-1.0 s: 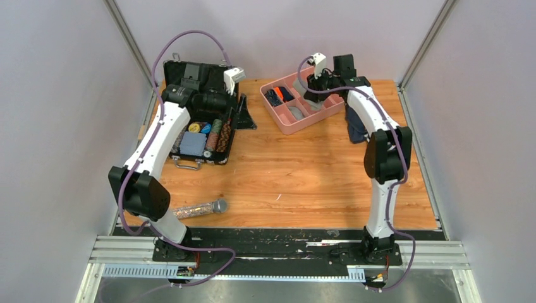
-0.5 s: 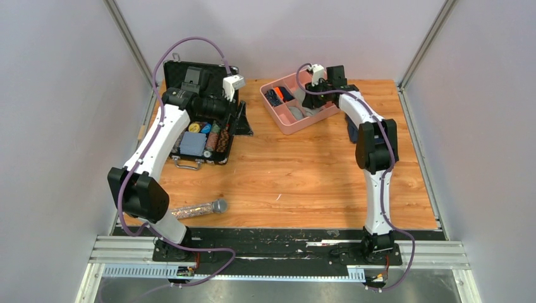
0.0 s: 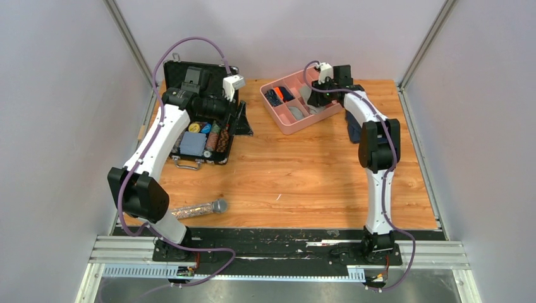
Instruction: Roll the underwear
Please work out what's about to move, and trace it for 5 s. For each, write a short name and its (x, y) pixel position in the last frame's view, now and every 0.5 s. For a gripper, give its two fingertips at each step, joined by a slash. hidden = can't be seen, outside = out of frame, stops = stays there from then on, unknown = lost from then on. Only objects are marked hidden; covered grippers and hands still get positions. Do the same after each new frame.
grey rolled underwear: (311, 99) (311, 99) hidden hidden hidden hidden hidden (309, 114) stops
grey rolled underwear: (296, 112) (297, 112) (297, 112) (297, 114) (296, 116) (296, 118) (296, 120) stops
robot's left gripper: (241, 124)/(252, 133) (241, 124)/(252, 133) (241, 125)/(253, 133) (241, 126)/(253, 134) (241, 127)/(253, 136) (242, 129)/(253, 137) (243, 129)/(254, 137) (244, 129)/(255, 136) (245, 129)/(256, 136) (241, 127)/(254, 134) (206, 99)/(229, 107)
robot's right gripper: (310, 102)/(313, 101) (308, 104)/(312, 102) (306, 110)/(310, 108) (307, 113)/(310, 111) (307, 119)/(310, 117) (309, 120)/(317, 114) (310, 122)/(319, 116) (316, 121)/(320, 119) (317, 125)/(318, 124) (314, 122)/(326, 115) (333, 82)/(359, 77)

